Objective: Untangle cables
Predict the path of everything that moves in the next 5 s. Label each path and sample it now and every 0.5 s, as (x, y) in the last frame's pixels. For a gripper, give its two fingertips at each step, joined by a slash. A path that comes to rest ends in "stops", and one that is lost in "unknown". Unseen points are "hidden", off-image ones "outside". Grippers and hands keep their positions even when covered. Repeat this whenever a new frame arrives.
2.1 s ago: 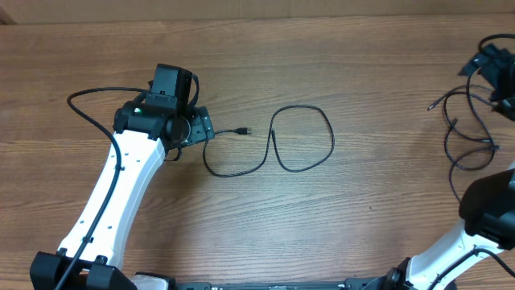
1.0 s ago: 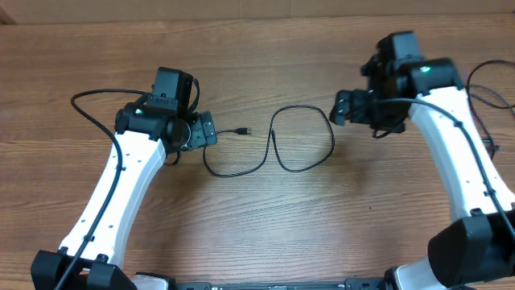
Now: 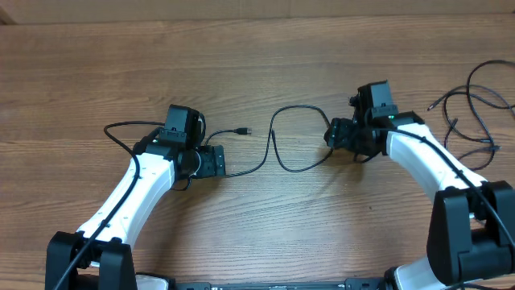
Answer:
black USB cable: (273, 143) (273, 143) (273, 143) (288, 138) (420, 94) (489, 91) (488, 108) (485, 129) stops
robot's left gripper: (190, 170)/(223, 165) (191, 170)/(224, 165) (190, 171)/(223, 166) (190, 172)/(223, 167) (190, 172)/(223, 167) (190, 172)/(223, 167) (190, 172)/(223, 167) (188, 157)/(225, 152) (155, 162)/(196, 152) (142, 173)/(185, 162) (136, 198)/(180, 188)
robot's right gripper: (327, 138)/(351, 143) (317, 137)/(336, 140) (318, 137)/(336, 140) (347, 142)/(347, 142) (494, 59)/(494, 59) outside outside (452, 83)/(485, 110) (353, 103)/(394, 107) (342, 124)/(384, 129) (366, 145)/(411, 150)

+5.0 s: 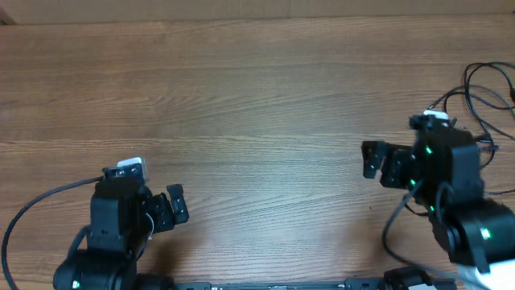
robot's right gripper: (366, 145)/(411, 150) (367, 146)/(413, 151) (360, 148)/(404, 153) (384, 142)/(434, 142) (387, 145)/(436, 141) (384, 155)/(432, 149) (373, 156)/(418, 152) (359, 166)/(401, 159) stops

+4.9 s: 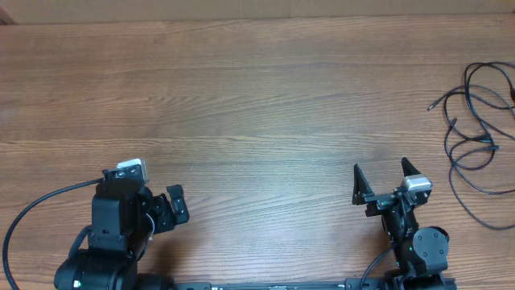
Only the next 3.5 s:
robot's left gripper: (137, 200)/(181, 189) (132, 192)/(176, 182) (144, 172)/(186, 171) (156, 168)/(198, 174) stops

